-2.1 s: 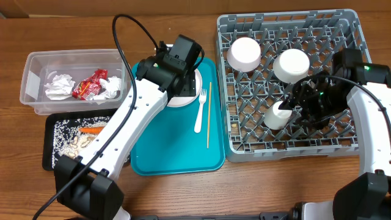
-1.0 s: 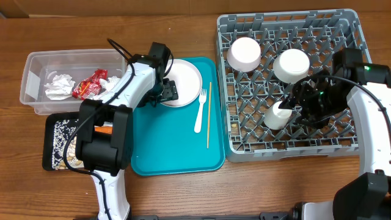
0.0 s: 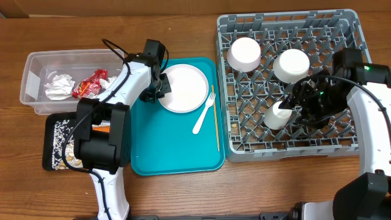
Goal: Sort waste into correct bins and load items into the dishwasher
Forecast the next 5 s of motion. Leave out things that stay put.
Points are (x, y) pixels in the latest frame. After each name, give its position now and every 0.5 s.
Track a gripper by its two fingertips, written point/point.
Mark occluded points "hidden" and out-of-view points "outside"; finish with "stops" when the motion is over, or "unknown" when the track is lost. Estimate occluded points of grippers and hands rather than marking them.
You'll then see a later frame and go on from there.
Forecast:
pale pink plate: (183, 88) (179, 85) (195, 87) (212, 94) (220, 101) (223, 103) (224, 103) (224, 103) (225, 102) (226, 102) (230, 99)
robot's left gripper: (158, 96)/(159, 96) (154, 91)/(154, 90) (159, 85)/(159, 85) (186, 95)/(186, 95) (191, 99)/(191, 99) (193, 99)/(193, 99) stops
robot's right gripper: (280, 107)/(297, 119) (277, 104)/(301, 122) (284, 112)/(290, 116) (266, 110)/(274, 115) (262, 109)/(272, 114) (252, 106)/(263, 110) (249, 104)/(261, 107) (250, 105)/(258, 106) (252, 104)/(257, 105) stops

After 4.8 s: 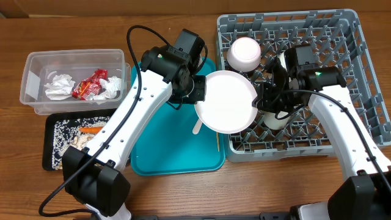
pale pink plate: (226, 102) (235, 95) (263, 68) (299, 39) (325, 43) (332, 59) (326, 71) (328, 81) (329, 87) (330, 92) (330, 92)
robot's left gripper: (196, 98)/(196, 98) (194, 96)/(200, 96) (185, 93)/(203, 93) (178, 93)/(209, 95) stops
robot's right gripper: (254, 104)/(254, 104) (263, 99)/(263, 99) (286, 77)/(286, 77) (339, 44)/(339, 44) (358, 36)/(358, 36) (357, 65)/(357, 65) (347, 67)/(347, 67) (334, 74)/(351, 70) (305, 77)/(330, 72) (254, 87)/(283, 81) (237, 106)/(257, 102)

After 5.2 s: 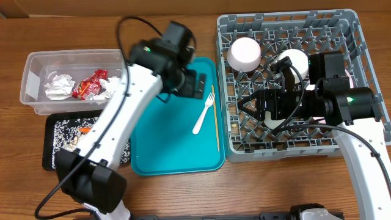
robot's left gripper: (165, 87)/(197, 89) (84, 66)/(117, 52) (80, 67)/(112, 53) stops
robot's right gripper: (238, 106)/(256, 103) (196, 113)/(219, 110) (159, 123)/(188, 121) (180, 109)/(190, 112) (194, 108)/(202, 111) (194, 109)/(203, 112) (205, 107)/(212, 110) (204, 110)/(211, 113) (205, 110)/(210, 112) (206, 111)/(208, 113) (201, 111)/(202, 111)

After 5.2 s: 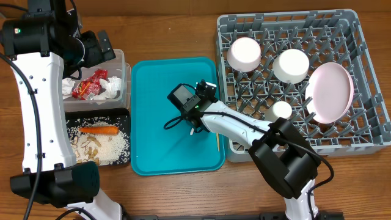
white plastic fork: (199, 113) (198, 108) (201, 104) (231, 100) (257, 97) (255, 103) (254, 105) (254, 107) (254, 111) stops
robot's right gripper: (201, 111)/(202, 112) (199, 113)/(200, 113) (198, 98)/(198, 98) (241, 93)/(242, 93) (258, 93)/(258, 93) (257, 99)/(257, 99) (256, 100)/(256, 100) (254, 102)/(255, 102) (251, 102)/(258, 102) (249, 92)/(256, 91) (210, 95)/(217, 94)

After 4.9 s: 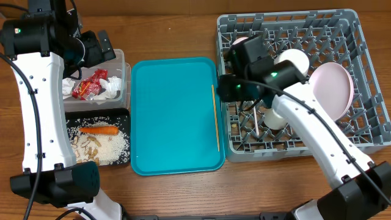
wooden chopstick: (216, 118) (216, 118) (216, 118) (216, 118) (215, 118) (210, 119) (206, 120) (204, 120) (201, 121) stops
robot's right gripper: (218, 92)/(226, 92) (187, 107)/(194, 105) (192, 119)/(201, 117) (199, 112)/(210, 111) (208, 107)/(218, 107) (207, 112)/(218, 111) (197, 113)/(208, 114) (199, 118)/(207, 117) (201, 119)/(205, 119) (199, 125)/(203, 125) (196, 125)/(202, 124)

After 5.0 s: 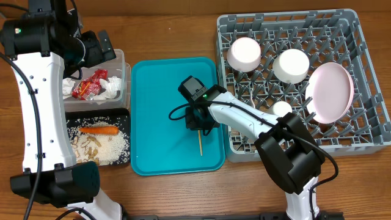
wooden chopstick: (198, 122) (195, 121) (194, 121) (193, 120) (194, 119) (195, 117) (201, 102) (225, 100) (249, 98) (254, 100) (253, 101)
robot's right gripper: (196, 125)/(202, 124) (194, 122)/(200, 121) (196, 121)/(199, 121) (194, 118)/(198, 118) (197, 117)/(198, 117) (199, 118)/(199, 118) (205, 98)/(205, 98) (248, 89)/(248, 89) (254, 94)/(254, 94) (255, 98)/(255, 98) (254, 100)/(254, 100)

